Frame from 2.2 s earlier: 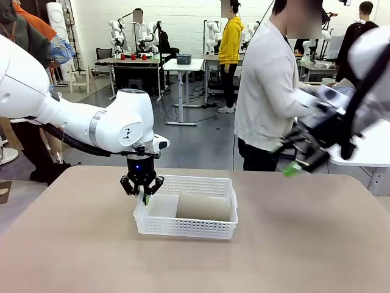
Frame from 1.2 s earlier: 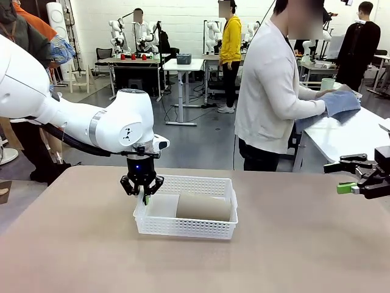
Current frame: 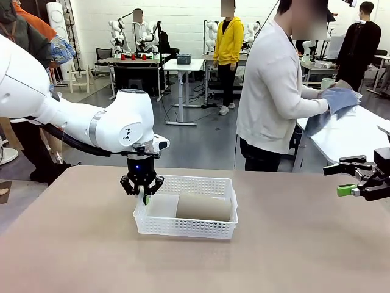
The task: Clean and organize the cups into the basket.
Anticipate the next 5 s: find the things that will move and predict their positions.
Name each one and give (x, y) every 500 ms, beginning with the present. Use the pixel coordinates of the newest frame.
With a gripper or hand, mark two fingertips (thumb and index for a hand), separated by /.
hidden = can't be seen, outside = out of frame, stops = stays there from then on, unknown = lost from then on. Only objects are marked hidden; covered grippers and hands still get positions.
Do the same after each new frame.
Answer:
brown cup: (336, 93) (336, 96) (336, 97) (333, 100) (333, 102) (302, 164) (290, 197) (288, 205) stops
blue towel: (332, 108) (336, 109) (340, 107) (341, 127) (339, 139) (339, 140) (339, 140) (339, 140) (339, 140) (327, 121) (329, 100)
hand on the left: (334, 95)/(344, 95) (336, 98)/(346, 99) (341, 99)/(350, 102) (342, 120)/(346, 126) (338, 113)/(337, 118) (295, 161)/(293, 180) (280, 190)/(276, 212) (297, 175)/(295, 191) (333, 143)/(339, 151) (340, 96)/(344, 101) (332, 91)/(340, 93)
hand on the right: (333, 87)/(339, 92) (336, 89)/(341, 94) (334, 89)/(340, 94) (332, 92)/(339, 98) (330, 94)/(342, 104) (336, 115)/(350, 117) (335, 122)/(348, 124) (330, 125)/(340, 126) (330, 125)/(338, 125) (338, 89)/(341, 93) (335, 80)/(339, 84)
robot's right gripper: (325, 173)/(338, 191) (325, 173)/(338, 191) (325, 173)/(338, 191) (325, 173)/(338, 191) (325, 173)/(338, 191) (325, 173)/(338, 191) (325, 173)/(338, 191) (325, 173)/(338, 191) (325, 175)/(339, 194) (325, 195)/(337, 216) (311, 204)/(323, 223)

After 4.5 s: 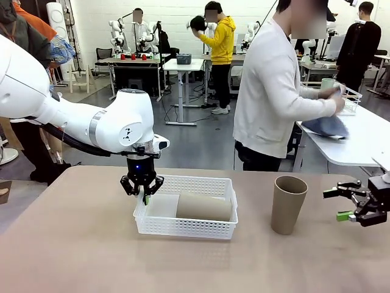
brown cup: (288, 205) (288, 205) (288, 205) (286, 205) (285, 206) (283, 205) (284, 202) (288, 190) (308, 142) (307, 139) (287, 139)
light green cup: (327, 89) (327, 89) (328, 88) (332, 82) (336, 84) (338, 88) (340, 85) (341, 85) (344, 92) (341, 91) (338, 87)
blue towel: (327, 121) (329, 100) (334, 93) (339, 93) (339, 98) (337, 102) (336, 100) (336, 99) (339, 101) (338, 101) (334, 101)
hand on the left: (340, 96)/(344, 101) (332, 91)/(340, 93) (334, 89)/(344, 89) (335, 88)/(345, 86) (333, 91)/(342, 89) (332, 94)/(341, 94) (332, 94)/(341, 93) (332, 94)/(342, 92) (334, 98)/(343, 96) (332, 98)/(341, 96) (329, 97)/(338, 95)
hand on the right: (338, 89)/(341, 93) (335, 80)/(339, 84) (331, 78)/(336, 81) (330, 73)/(336, 76) (335, 74)/(340, 78) (333, 82)/(341, 85) (333, 81)/(340, 83) (334, 80)/(341, 83) (341, 81)/(343, 86) (339, 81)/(341, 86) (333, 84)/(338, 87)
robot's right gripper: (325, 195)/(337, 216) (311, 204)/(323, 223) (313, 203)/(324, 222) (296, 204)/(308, 223) (281, 207)/(294, 225) (269, 209)/(282, 227) (267, 216)/(270, 220) (273, 199)/(283, 214) (293, 153)/(299, 165) (294, 150)/(299, 161) (289, 151)/(294, 163)

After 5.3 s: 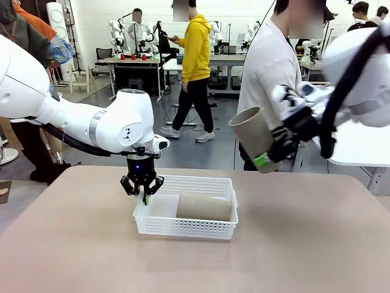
brown cup: (256, 139) (237, 151) (226, 159) (222, 162) (212, 169) (204, 176) (203, 190) (204, 195) stops
blue towel: (332, 101) (333, 103) (334, 105) (332, 106) (329, 111) (330, 116) hidden hidden (335, 110) (342, 91) (339, 92)
hand on the left: outside outside outside outside outside outside outside outside (332, 96)/(338, 98) (336, 87)/(343, 82) (333, 90)/(341, 87)
robot's right gripper: (260, 151)/(260, 163) (238, 169)/(235, 180) (234, 169)/(231, 180) (233, 170)/(230, 181) (217, 177)/(215, 188) (214, 181)/(212, 192) (213, 191)/(211, 205) (208, 178)/(205, 194) (222, 141)/(220, 155) (278, 150)/(290, 169) (304, 163)/(315, 181)

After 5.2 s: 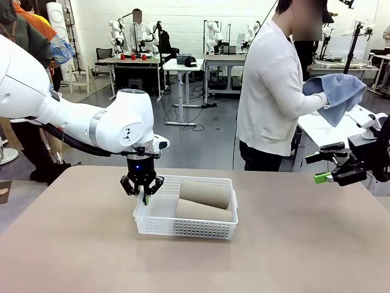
light green cup: (327, 89) (330, 95) (324, 117) (303, 162) (281, 202) stops
blue towel: (337, 95) (339, 120) (340, 134) (340, 132) (340, 132) (340, 132) (341, 135) (341, 131) (342, 118) (336, 108) (340, 137)
hand on the left: (331, 92)/(340, 90) (335, 110)/(338, 115) (326, 133)/(325, 144) (297, 162)/(298, 179) (271, 198)/(266, 221) (272, 181)/(266, 197) (337, 120)/(338, 126) (345, 110)/(345, 118) (365, 88)/(365, 94) (382, 83)/(383, 91) (378, 140)/(383, 148)
hand on the right: outside outside (328, 103)/(336, 108) (332, 121)/(345, 121) (327, 123)/(338, 123) (328, 123)/(338, 124) (321, 120)/(330, 121) (314, 125)/(322, 125) outside (341, 73)/(346, 73) outside
robot's right gripper: (307, 162)/(315, 179) (307, 162)/(315, 179) (307, 162)/(315, 179) (307, 162)/(315, 179) (307, 162)/(315, 179) (307, 162)/(315, 179) (323, 174)/(334, 192) (318, 195)/(330, 215) (301, 199)/(312, 218) (301, 199)/(312, 217) (292, 201)/(302, 220)

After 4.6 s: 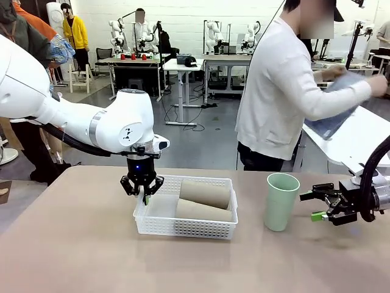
light green cup: (281, 202) (281, 202) (281, 202) (279, 202) (279, 196) (286, 175) (299, 142) (288, 138) (260, 143) (217, 167) (207, 177)
blue towel: (335, 106) (340, 137) (337, 137) (337, 136) (337, 135) (337, 135) (337, 135) (340, 137) (345, 140) (346, 140) (338, 136)
hand on the left: (385, 82)/(386, 90) (370, 141)/(374, 148) (330, 143)/(332, 150) (351, 137)/(355, 142) (359, 134)/(365, 140) (350, 137)/(356, 143) outside outside (373, 132)/(379, 137) (356, 140)/(366, 146) (350, 141)/(358, 147)
hand on the right: (341, 73)/(346, 73) outside outside outside outside (333, 114)/(339, 113) outside outside outside outside (321, 122)/(332, 121)
robot's right gripper: (301, 199)/(312, 217) (287, 202)/(297, 221) (279, 202)/(289, 222) (267, 202)/(277, 221) (264, 210)/(266, 214) (274, 182)/(277, 195) (286, 144)/(289, 158) (285, 150)/(289, 163) (247, 149)/(249, 164) (220, 174)/(221, 187) (213, 183)/(213, 196)

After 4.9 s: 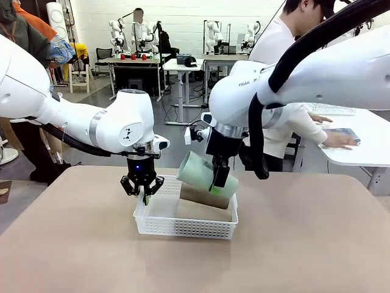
light green cup: (207, 176) (205, 184) (206, 190) stops
hand on the left: (350, 140)/(358, 145) (350, 148)/(360, 154) (350, 151)/(361, 158) stops
robot's right gripper: (213, 181)/(213, 195) (211, 187)/(212, 201) (210, 184)/(211, 199) (216, 153)/(217, 166) (279, 137)/(287, 152) (308, 170)/(316, 186) (307, 171)/(315, 187) (307, 171)/(315, 187) (307, 171)/(315, 187) (336, 170)/(341, 169) (387, 184)/(386, 159)

